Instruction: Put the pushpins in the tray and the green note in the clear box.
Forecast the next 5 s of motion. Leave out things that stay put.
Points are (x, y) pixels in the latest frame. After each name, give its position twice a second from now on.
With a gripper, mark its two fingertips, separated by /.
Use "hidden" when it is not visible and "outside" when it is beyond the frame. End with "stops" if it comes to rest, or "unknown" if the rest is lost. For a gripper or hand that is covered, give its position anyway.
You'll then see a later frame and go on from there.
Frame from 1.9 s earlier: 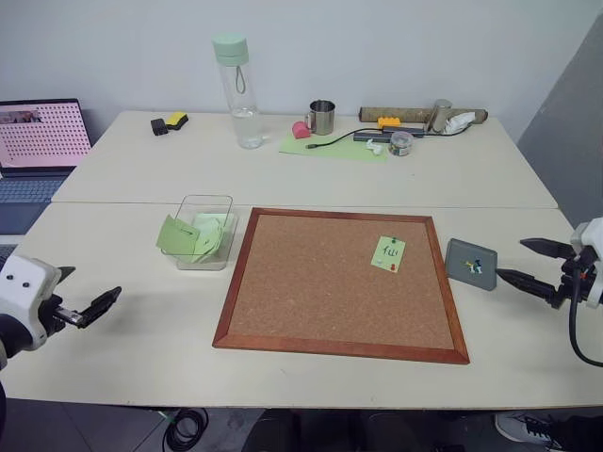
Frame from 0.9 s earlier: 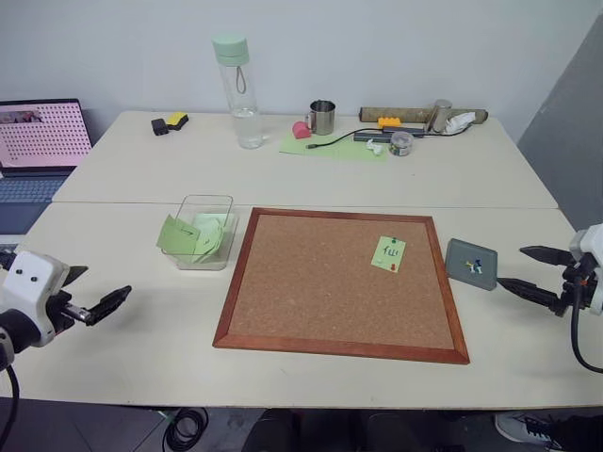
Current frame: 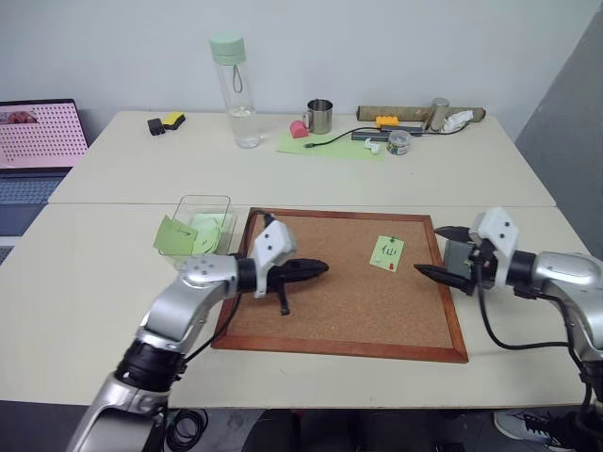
green pushpin: (393, 240) (393, 240) (393, 240) (390, 237) (391, 228) (418, 226) (454, 244) hidden hidden (467, 254) (467, 254)
left gripper: (329, 268)/(328, 266) (346, 277)/(345, 274) (344, 274)/(343, 271) stops
right gripper: (414, 266)/(433, 231) (391, 248)/(412, 221) (388, 242)/(399, 230) (387, 237)/(391, 232) (389, 228)/(390, 225) (416, 226)/(418, 223) (451, 243)/(458, 238) (439, 255)/(454, 239) (403, 263)/(416, 246) (389, 265)/(394, 259) (385, 258)/(387, 255)

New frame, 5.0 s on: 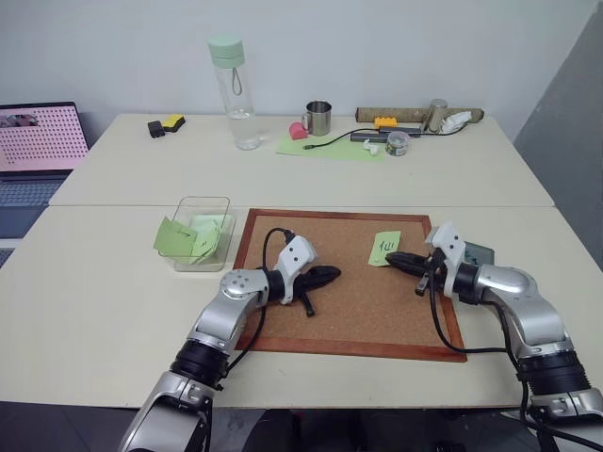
green paper note: (384, 249) (383, 252) (383, 252) (383, 252) (383, 252) (383, 252) (383, 248) (379, 239) (375, 231) (370, 224) (369, 227)
red pushpin: (388, 258) (410, 240) (464, 260) hidden hidden hidden (462, 260) hidden hidden hidden hidden
clear pushpin: (374, 260) (374, 260) (374, 260) (374, 260) (374, 260) (374, 260) (373, 254) (370, 252) (368, 250) (364, 250) (363, 250)
left gripper: (341, 273)/(340, 270) (341, 273)/(340, 270) (340, 273)/(339, 270) (340, 273)/(339, 270) (340, 273)/(339, 270) (340, 273)/(339, 270) (339, 271)/(338, 268) (354, 254)/(352, 251) (369, 236)/(367, 233) (384, 223)/(382, 220) (378, 224)/(375, 221)
right gripper: (385, 258)/(387, 255) (407, 240)/(409, 237) (464, 258)/(468, 253) (411, 267)/(422, 249) (376, 266)/(388, 246) (373, 263)/(379, 253) (370, 254)/(372, 251) (368, 253)/(369, 250) (366, 252)/(366, 248) (362, 251)/(362, 248) (361, 251)/(361, 248)

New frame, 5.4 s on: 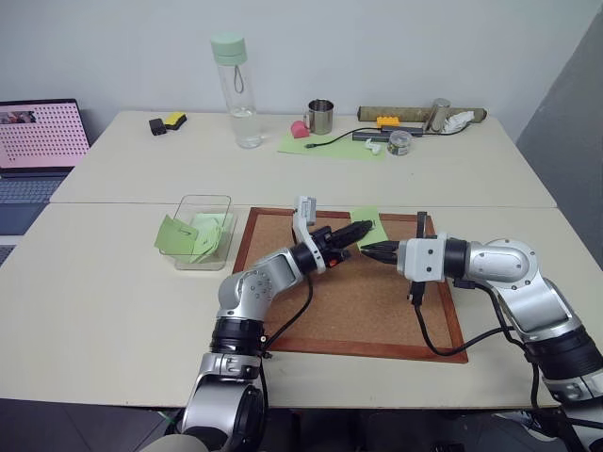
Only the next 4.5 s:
green paper note: (368, 229) (363, 226) (358, 220) (354, 212) (346, 205) (337, 198) (230, 183) (186, 210) (187, 226) (187, 225)
clear pushpin: (362, 250) (407, 253) (465, 256) hidden hidden hidden (481, 265) stops
left gripper: (373, 224)/(370, 221) (368, 220)/(365, 218) (364, 214)/(362, 212) (360, 207)/(358, 205) (352, 200)/(350, 197) (344, 193)/(342, 190) (235, 179)/(232, 177) (197, 182)/(174, 180) (173, 215)/(137, 201) (143, 247)/(108, 221)
right gripper: (361, 251)/(360, 248) (406, 254)/(406, 250) (463, 257)/(466, 253) (469, 258)/(484, 245) (461, 257)/(483, 235) (454, 255)/(482, 225) (400, 245)/(414, 199) (382, 244)/(393, 194) (415, 265)/(426, 218) (449, 285)/(461, 242)

